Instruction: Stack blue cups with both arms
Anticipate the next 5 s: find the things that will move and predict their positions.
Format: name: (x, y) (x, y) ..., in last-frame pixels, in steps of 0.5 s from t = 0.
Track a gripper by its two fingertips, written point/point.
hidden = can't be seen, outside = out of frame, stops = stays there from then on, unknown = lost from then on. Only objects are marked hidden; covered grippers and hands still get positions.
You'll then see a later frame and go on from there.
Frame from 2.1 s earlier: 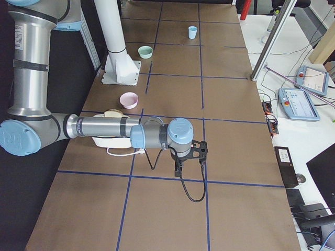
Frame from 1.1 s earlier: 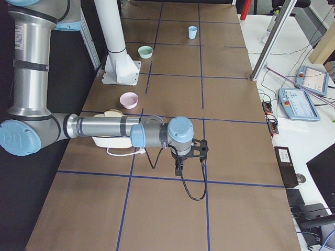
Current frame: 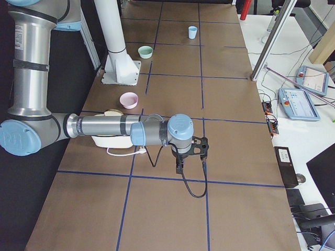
light blue cup: (193, 32) (193, 32) (193, 32) (193, 32) (193, 32) (193, 32) (193, 32) (193, 32) (192, 30) (193, 34) (192, 43)
robot's left gripper: outside outside (188, 5)/(189, 9) (191, 12)/(192, 17) (193, 19)/(193, 24) (191, 23)/(192, 28) (191, 26)/(192, 30) (191, 28)/(191, 31) (191, 28)/(191, 28) (194, 26)/(194, 26) (189, 43)/(189, 43)
robot's right gripper: (182, 151)/(180, 170) (182, 150)/(181, 169) (183, 149)/(182, 167) (184, 149)/(182, 167) (185, 148)/(184, 166) stops

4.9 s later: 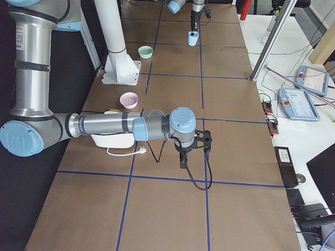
light blue cup: (193, 39) (186, 59) (184, 64) (183, 67) (182, 70) stops
robot's left gripper: (191, 38)/(191, 38) (184, 56)/(184, 57) (182, 65)/(182, 65) (181, 66)/(181, 66) (181, 63)/(182, 67) (182, 51)/(184, 57) (183, 38)/(185, 43) (185, 34)/(188, 39) (186, 33)/(188, 38) stops
robot's right gripper: (185, 146)/(184, 164) (186, 144)/(185, 163) (188, 137)/(187, 155) (190, 127)/(188, 144) (190, 121)/(188, 138) (189, 116)/(187, 131) (188, 119)/(186, 133) (185, 122)/(183, 136) (179, 125)/(177, 139) (176, 126)/(175, 139) (176, 129)/(175, 139)

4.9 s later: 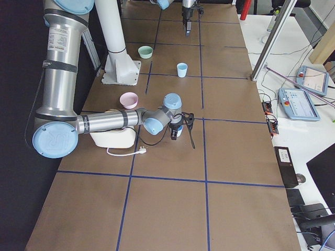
light blue cup: (176, 129) (177, 125) (178, 114) (180, 90) (182, 66) (182, 59) (183, 57) (183, 59) (183, 61) (183, 65) (182, 68)
robot's left gripper: (185, 31)/(187, 36) (185, 28)/(188, 33) (188, 22)/(189, 27) (191, 14)/(190, 20) (192, 8)/(191, 14) (192, 6)/(190, 12) (191, 2)/(190, 8) stops
robot's right gripper: (176, 128)/(175, 139) (175, 133)/(175, 134) (178, 122)/(178, 123) (188, 90)/(188, 90) (182, 68)/(182, 68) (180, 61)/(180, 61) (181, 60)/(181, 60) (181, 62)/(181, 62) (182, 63)/(182, 63) (183, 60)/(181, 64) (185, 56)/(181, 65)

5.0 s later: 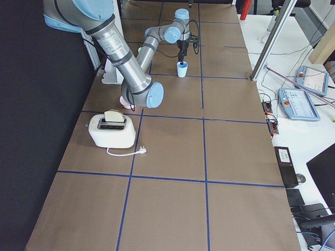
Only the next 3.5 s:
robot's left gripper: (192, 2)/(190, 8) outside/(189, 1) outside outside stops
robot's right gripper: (185, 56)/(182, 65) (189, 70)/(188, 79) (193, 95)/(195, 107) (195, 126)/(195, 142) (198, 148)/(197, 166) (194, 161)/(193, 179) (194, 154)/(192, 172) (193, 154)/(191, 172)

